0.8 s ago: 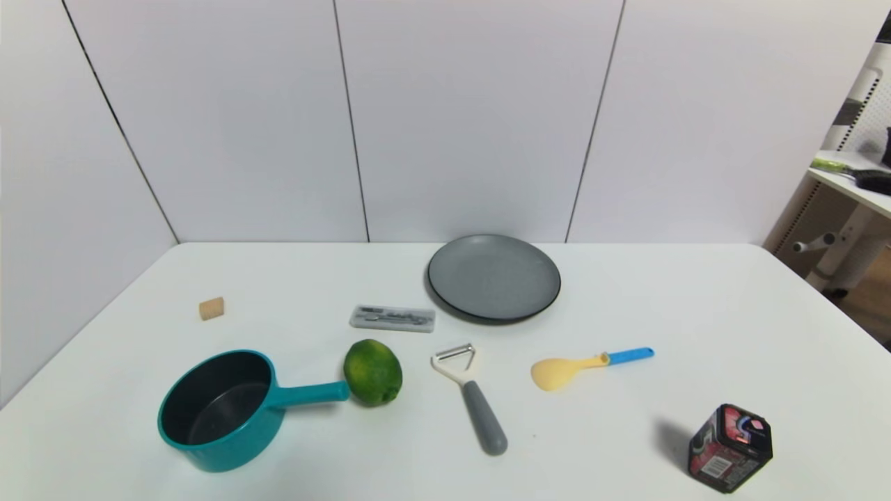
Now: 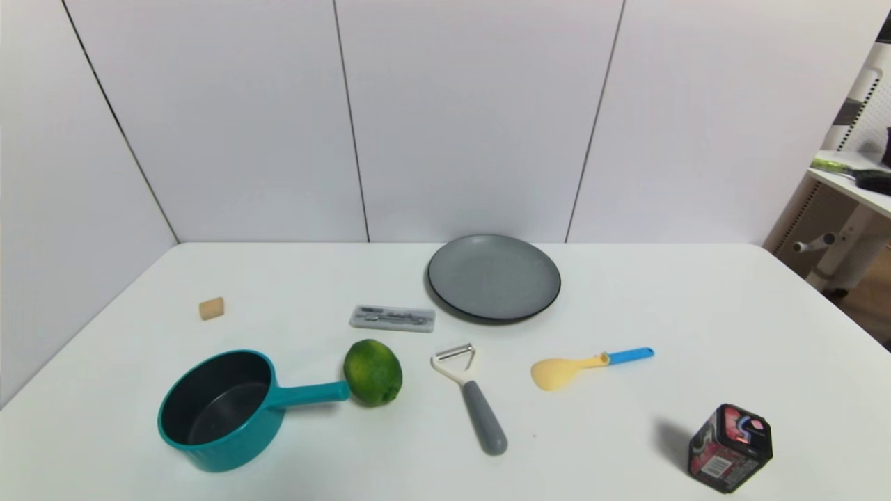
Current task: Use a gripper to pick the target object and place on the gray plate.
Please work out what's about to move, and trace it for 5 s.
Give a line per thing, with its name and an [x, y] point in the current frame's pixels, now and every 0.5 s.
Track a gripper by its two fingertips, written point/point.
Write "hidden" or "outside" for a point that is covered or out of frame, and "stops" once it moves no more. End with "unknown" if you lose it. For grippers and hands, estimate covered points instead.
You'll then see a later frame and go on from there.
teal saucepan: [231, 409] [231, 409] [231, 409] [231, 409] [231, 409] [231, 409] [231, 409] [231, 409] [228, 408] [209, 398] [226, 319]
robot's left gripper: outside outside outside/[80, 307] [175, 308]/[214, 368] [190, 377]/[204, 460] [204, 389]/[209, 472] [214, 383]/[220, 462] [221, 403]/[224, 482] [226, 414]/[229, 464] [226, 437]/[226, 442] [243, 354]/[244, 360]

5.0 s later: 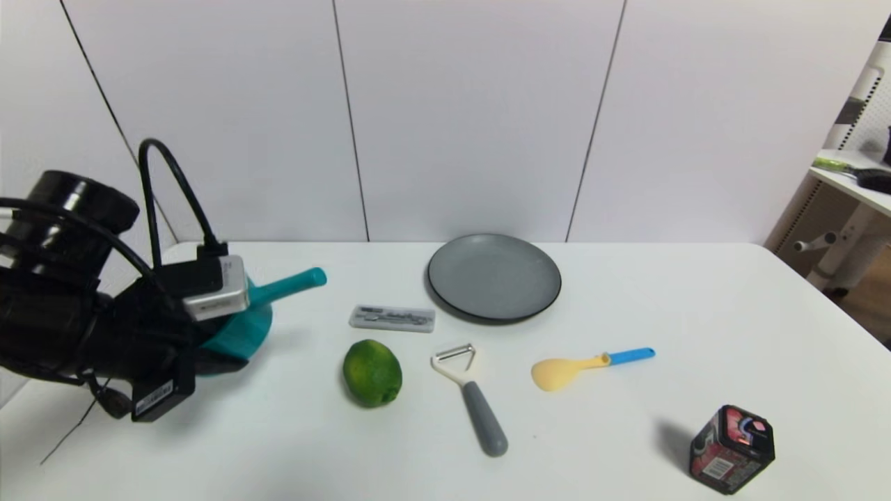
teal saucepan: [226, 319] [339, 215] [472, 209] [498, 236] [520, 260] stops
robot's left gripper: [243, 354]/[244, 360] [351, 238]/[352, 243] [480, 236]/[481, 240] [516, 256]/[519, 262] [504, 239]/[522, 272] [423, 127]/[458, 175] [125, 47]/[205, 102] [24, 317]/[126, 348] outside outside outside

